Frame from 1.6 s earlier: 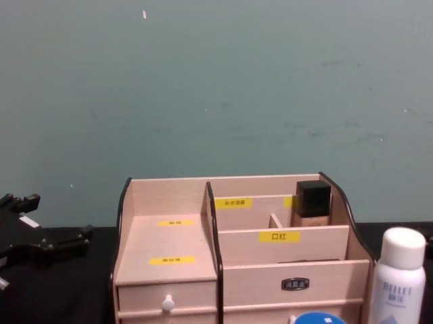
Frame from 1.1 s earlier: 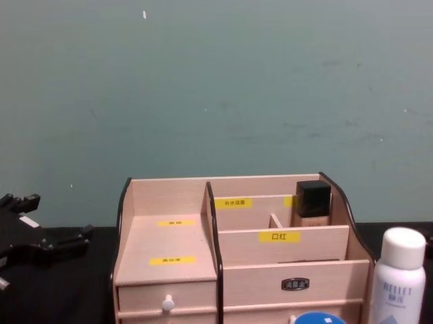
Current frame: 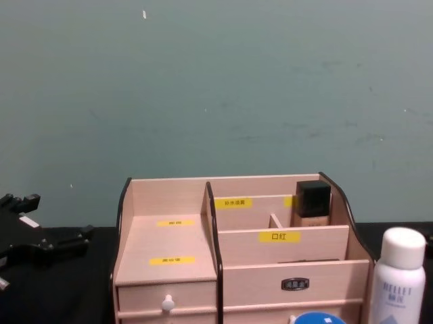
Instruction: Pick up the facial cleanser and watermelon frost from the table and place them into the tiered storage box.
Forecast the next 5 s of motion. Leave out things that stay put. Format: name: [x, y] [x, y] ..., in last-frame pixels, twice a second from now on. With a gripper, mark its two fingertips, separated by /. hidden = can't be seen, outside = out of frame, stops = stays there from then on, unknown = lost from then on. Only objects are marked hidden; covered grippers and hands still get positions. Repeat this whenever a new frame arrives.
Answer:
robot's right gripper: [422, 235]/outside [426, 210]/outside outside outside [424, 319]/outside [399, 303]/outside [377, 294]/[418, 259] [368, 300]/[409, 266] [367, 300]/[408, 266] [360, 290]/[401, 259] [360, 291]/[402, 259]

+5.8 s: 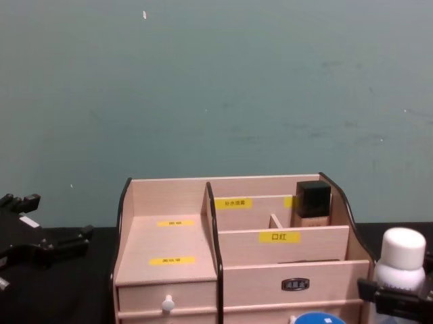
white spray bottle: [397, 305] [397, 305] [380, 279] [355, 230] [331, 183] [304, 174] [276, 165] [253, 160] [252, 169] [250, 178] [250, 194]
clear cream jar with blue lid: [319, 323] [319, 323] [318, 323] [309, 323] stops
robot's right gripper: [363, 289]/[398, 262] [369, 284]/[394, 267] [352, 259]/[376, 241] [325, 208]/[350, 190] [302, 159]/[327, 143] [258, 145]/[283, 132] [237, 141]/[262, 129] [230, 141]/[254, 130] [226, 150]/[250, 138] [227, 161]/[251, 149] [230, 181]/[254, 169]

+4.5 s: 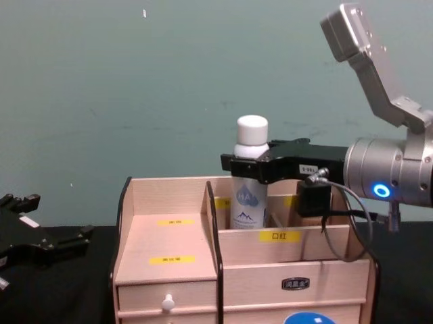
white spray bottle: [250, 178] [250, 194] [250, 210] [244, 208] stops
robot's right gripper: [227, 161]/[251, 149] [230, 181]/[254, 169] [227, 195]/[250, 182] [224, 196]/[255, 179] [231, 183]/[269, 160] [265, 229]/[302, 197] [315, 296]/[352, 253] outside/[361, 313] outside/[348, 311] outside/[333, 308] outside/[323, 313]

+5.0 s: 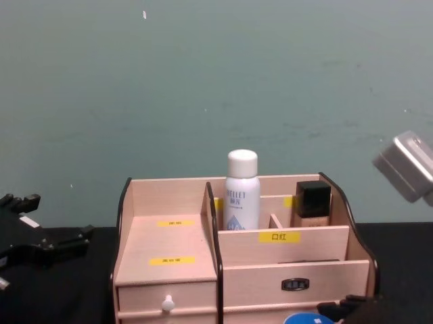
clear cream jar with blue lid: [309, 323] [309, 323] [309, 323] [307, 323] [306, 323] [295, 323] [257, 320] [197, 277] [164, 241] [167, 225] [172, 226]
robot's right gripper: outside/[323, 313] outside/[322, 313] outside/[324, 314] outside/[324, 315] outside/[319, 320] outside/[311, 317] outside/[270, 288] [171, 263]/[204, 232] [139, 231]/[174, 205] [145, 215]/[179, 192] [152, 217]/[184, 196]

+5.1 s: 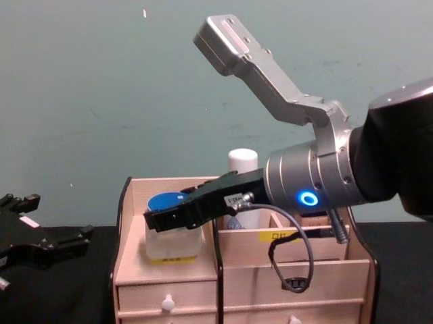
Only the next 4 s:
robot's right gripper: [153, 218]/[185, 197] [153, 221]/[187, 198] [148, 219]/[193, 189] [157, 169]/[205, 136] [278, 111]/[327, 89] [374, 130]/[426, 115] [381, 163]/[431, 149] stops

